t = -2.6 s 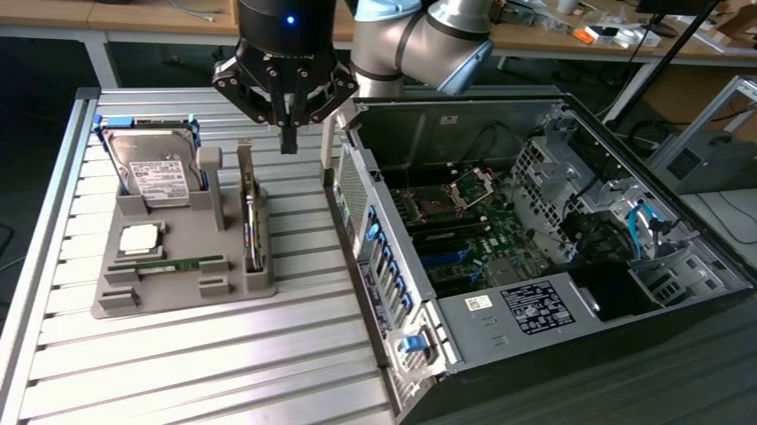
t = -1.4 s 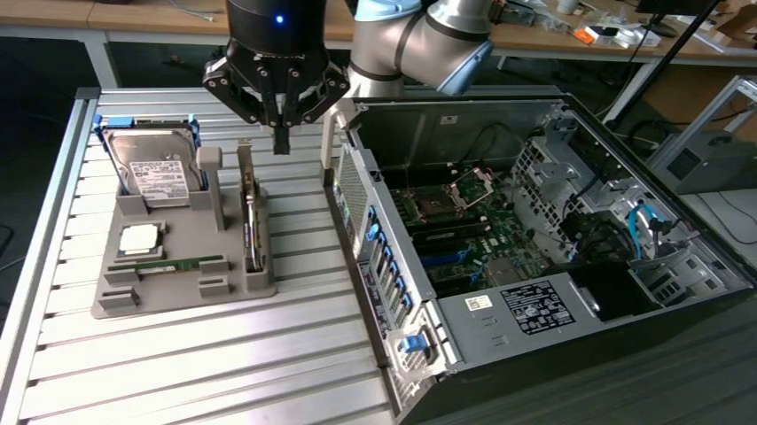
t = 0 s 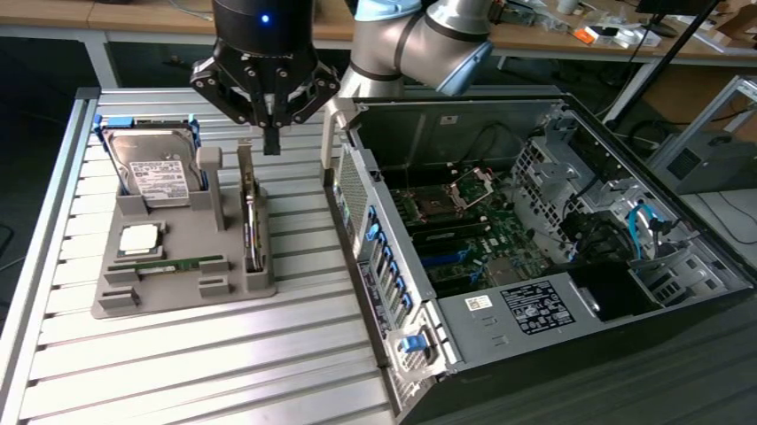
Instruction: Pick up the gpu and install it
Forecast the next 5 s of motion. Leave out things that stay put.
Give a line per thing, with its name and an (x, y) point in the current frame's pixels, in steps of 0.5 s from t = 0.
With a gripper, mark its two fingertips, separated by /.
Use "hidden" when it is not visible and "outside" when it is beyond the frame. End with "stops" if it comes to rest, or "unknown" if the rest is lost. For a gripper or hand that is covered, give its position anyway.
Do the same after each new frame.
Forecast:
black two-finger gripper: (269, 153)/(276, 153) (264, 153)/(271, 153) (259, 153)/(266, 153) (255, 154)/(262, 154) (252, 154)/(259, 154) (249, 155)/(256, 155) (245, 155)/(253, 155) (244, 155)/(252, 155) (244, 155)/(251, 155) (241, 155)/(253, 155) (228, 158)/(266, 157)

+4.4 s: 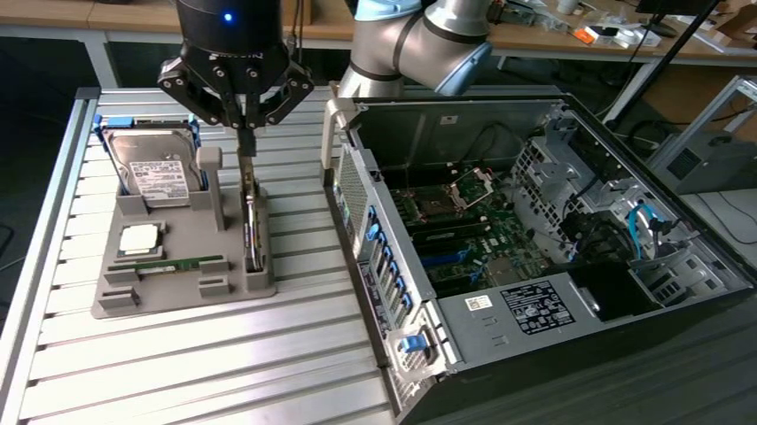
black two-finger gripper: (244, 155)/(251, 155) (231, 157)/(263, 156) (226, 159)/(268, 157) (226, 160)/(267, 159) (226, 161)/(267, 160) stops

